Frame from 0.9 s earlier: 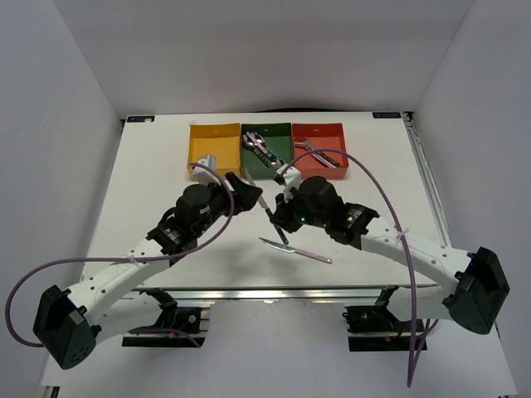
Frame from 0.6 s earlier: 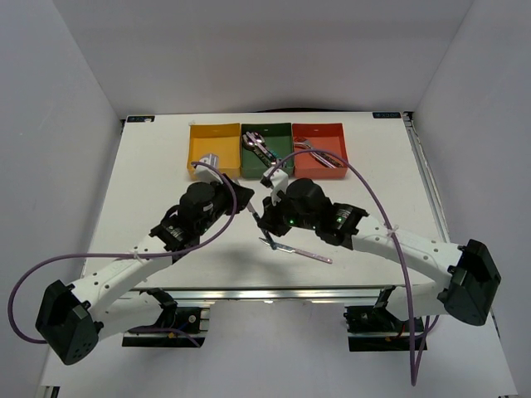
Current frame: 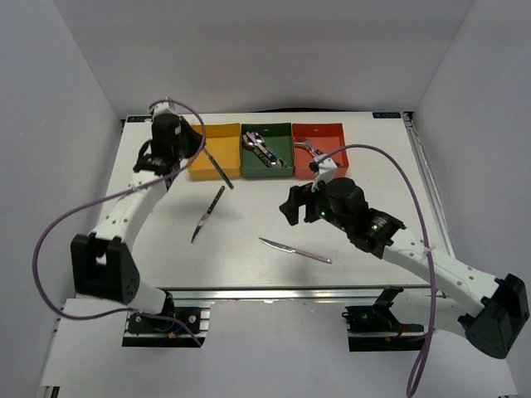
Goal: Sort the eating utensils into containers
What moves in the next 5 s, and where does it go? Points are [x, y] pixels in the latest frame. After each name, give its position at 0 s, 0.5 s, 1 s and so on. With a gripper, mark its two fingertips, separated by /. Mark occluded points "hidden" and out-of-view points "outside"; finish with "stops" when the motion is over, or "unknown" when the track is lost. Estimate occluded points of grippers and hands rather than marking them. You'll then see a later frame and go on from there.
green-handled knife: [211, 158] [213, 135] [222, 147] [216, 153] [216, 153] [216, 153] [216, 153] [216, 153] [214, 154] [213, 154] hidden
pink-handled knife: [295, 250] [295, 250] [295, 250] [295, 250] [285, 238] [251, 214] [241, 212] [213, 156] [214, 149] [217, 153] [216, 153]
robot's left gripper: [204, 138]/[204, 138] [206, 115]/[206, 115] [201, 134]/[218, 121] [166, 103]/[189, 89] [191, 167]/[210, 157] [228, 192]/[240, 187] [238, 191]/[238, 191] [199, 129]/[199, 129] [202, 124]/[203, 123] [187, 131]/[207, 118] [208, 191]/[231, 192]
robot's right gripper: [280, 206]/[303, 197] [294, 219]/[317, 209] [298, 244]/[317, 229] [308, 258]/[318, 246] [297, 246]/[297, 246] [257, 230]/[257, 230] [247, 234]/[257, 227] [277, 220]/[300, 209] [290, 225]/[314, 215] [282, 233]/[305, 221] [283, 230]/[306, 219]

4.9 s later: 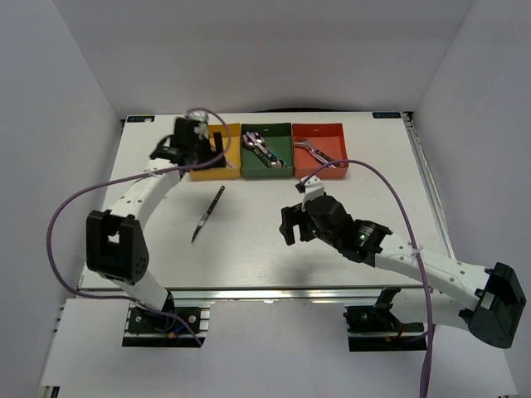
black-handled knife: [207, 215] [207, 215] [224, 220] [250, 244] [245, 173] [218, 140] [217, 143] [215, 152] stops
robot's left gripper: [200, 165]/[224, 162] [208, 203]/[227, 205] [223, 207]/[223, 207] [259, 241]/[259, 241] [239, 156]/[240, 156] [205, 121]/[205, 121] [207, 130]/[208, 129] [200, 132]/[214, 120] [170, 132]/[194, 119] [118, 195]/[149, 181] [115, 213]/[144, 197]
robot's right gripper: [280, 228]/[304, 217] [289, 239]/[311, 227] [288, 237]/[309, 224] [297, 219]/[317, 220] [315, 209]/[332, 216] [326, 211]/[344, 217] [325, 211]/[344, 216] [323, 209]/[345, 213] [323, 208]/[350, 207] [336, 208]/[365, 204] [327, 215]/[355, 210]

